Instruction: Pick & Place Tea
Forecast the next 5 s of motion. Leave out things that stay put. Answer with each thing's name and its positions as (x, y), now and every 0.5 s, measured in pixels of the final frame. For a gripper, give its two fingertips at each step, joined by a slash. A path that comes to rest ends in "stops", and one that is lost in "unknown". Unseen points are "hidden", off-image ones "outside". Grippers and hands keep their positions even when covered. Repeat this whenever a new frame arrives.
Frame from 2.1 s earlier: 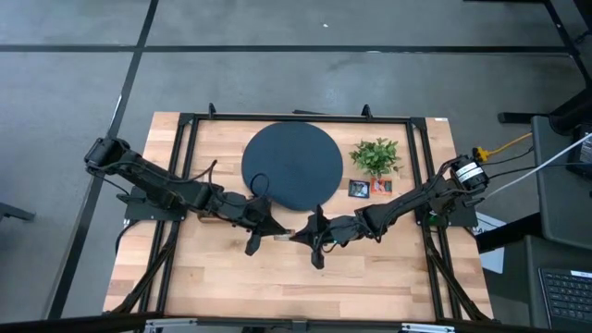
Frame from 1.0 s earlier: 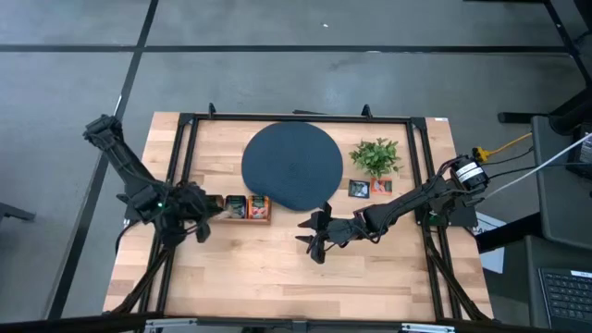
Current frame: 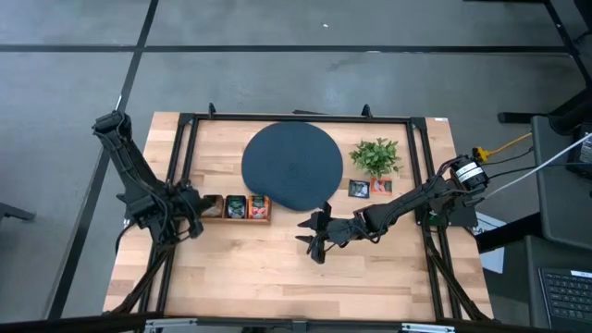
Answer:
dark blue tea packet: (359, 189) (359, 189) (359, 189) (359, 189) (359, 189) hidden hidden (335, 215) (316, 236) stops
robot's left gripper: (212, 206)/(212, 207) (211, 203)/(211, 204) (210, 195)/(213, 200) (223, 211)/(225, 217) (248, 226)/(249, 231) (275, 232)/(275, 237) (285, 237)/(285, 242) (286, 236)/(286, 241) (287, 234)/(287, 240) (295, 238)/(296, 243) (312, 243)/(313, 248)
robot's right gripper: (296, 238)/(299, 227) (296, 236)/(299, 225) (296, 236)/(299, 225) (296, 235)/(299, 224) (318, 215)/(322, 208) (345, 199)/(349, 194) (357, 192)/(359, 189) (338, 213)/(338, 213) (308, 247)/(308, 246) (316, 246)/(317, 246) (334, 239)/(334, 238)

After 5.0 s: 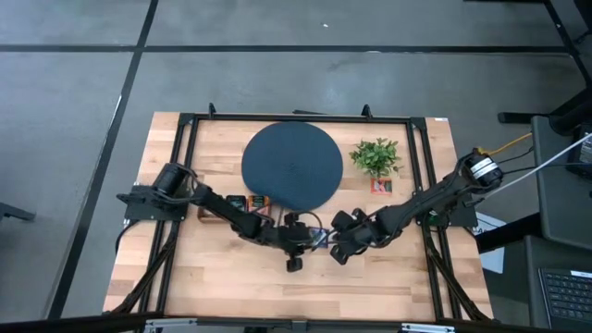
dark blue tea packet: (318, 237) (316, 236) (313, 231) (312, 229) (309, 228) (298, 219) (290, 214) (288, 213) (287, 214) (285, 220) (261, 221)
robot's left gripper: (312, 243)/(313, 248) (306, 237)/(307, 242) (307, 235)/(308, 240) (307, 236)/(308, 241) (305, 240)/(306, 246) (285, 218)/(286, 223) (278, 209)/(279, 214) (280, 211)/(281, 216) (284, 213)/(285, 216) (282, 223)/(282, 223) (249, 215)/(249, 216)
robot's right gripper: (334, 239)/(334, 238) (328, 246)/(334, 238) (316, 241)/(324, 231) (317, 230)/(320, 227) (319, 230)/(320, 229) (305, 222)/(306, 221) (295, 214)/(295, 213) (292, 215)/(293, 214) (291, 215)/(292, 213) (292, 225)/(293, 221) (294, 237)/(296, 229)

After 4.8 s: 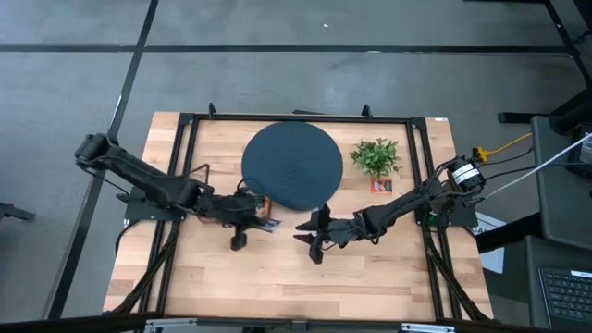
dark blue tea packet: (268, 224) (249, 216) (235, 210) (235, 210) (235, 209) (235, 208) hidden (236, 206) stops
orange tea packet: (381, 186) (381, 186) (381, 186) (381, 186) (381, 186) (381, 186) (381, 186) hidden hidden hidden (345, 221)
robot's left gripper: (266, 225)/(266, 225) (240, 212)/(240, 212) (234, 203)/(234, 203) (232, 207)/(232, 207) (232, 203)/(232, 209) (235, 204)/(235, 210) (257, 212)/(256, 219) (280, 223)/(278, 230) (292, 231)/(291, 237) (298, 231)/(298, 238) (298, 231)/(298, 237)
robot's right gripper: (294, 236)/(296, 228) (295, 237)/(296, 229) (296, 237)/(297, 229) (296, 237)/(298, 229) (296, 237)/(298, 229) (312, 225)/(315, 217) (345, 209)/(350, 203) (365, 191)/(365, 191) (377, 190)/(377, 190) (385, 191)/(385, 191) (338, 224)/(338, 224)

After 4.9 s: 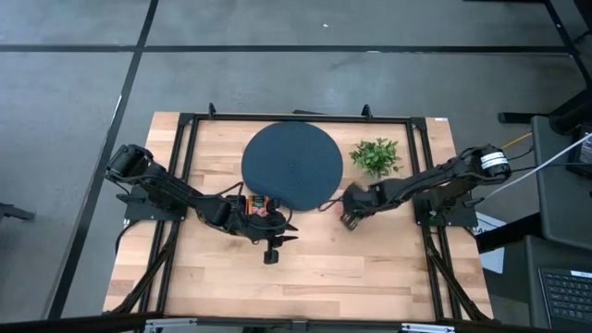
orange tea packet: (351, 218) (321, 234) (310, 240) (309, 240) (309, 240) (309, 240) (306, 238) (297, 229) (293, 223) (276, 217) (255, 212)
robot's left gripper: (298, 231)/(298, 237) (296, 238)/(296, 245) (303, 245)/(303, 248) (301, 245)/(301, 245) (303, 244)/(303, 245) (303, 244)/(303, 245) (296, 230)/(296, 235) (293, 220)/(294, 230) (292, 224)/(292, 227) (279, 223)/(279, 223) (252, 208)/(252, 208)
robot's right gripper: (354, 211)/(354, 211) (323, 239)/(323, 239) (326, 236)/(326, 235) (319, 239)/(323, 233) (311, 237)/(315, 231) (313, 233)/(313, 233) (309, 232)/(309, 232) (302, 226)/(302, 226) stops

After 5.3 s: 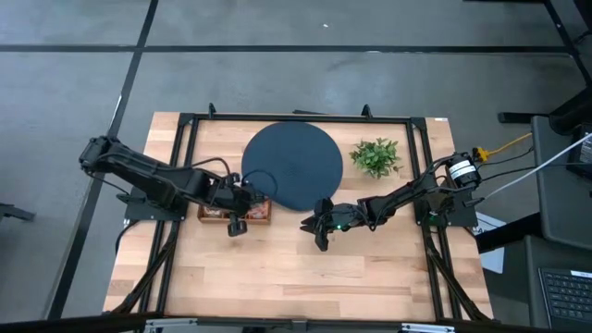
robot's left gripper: (250, 209)/(250, 209) (254, 208)/(254, 208) (254, 207)/(254, 207) (254, 209)/(254, 209) (254, 207)/(254, 208) (254, 207)/(254, 212) (253, 209)/(254, 214) (253, 213)/(254, 218) (255, 219)/(255, 224) (248, 217)/(246, 222) (234, 217)/(231, 222)
robot's right gripper: (300, 228)/(302, 224) (300, 228)/(302, 224) (300, 228)/(302, 224) (301, 228)/(302, 224) (301, 229)/(302, 224) (301, 235)/(301, 230) (320, 249)/(317, 244) (354, 242)/(349, 237) (369, 240)/(364, 234) (368, 230)/(364, 224) (367, 220)/(365, 215)

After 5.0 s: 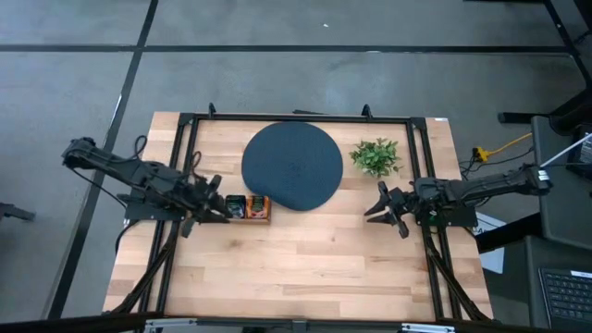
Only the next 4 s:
robot's left gripper: (234, 217)/(231, 222) (229, 220)/(226, 225) (217, 217)/(213, 222) (224, 220)/(221, 225) (226, 225)/(223, 231) stops

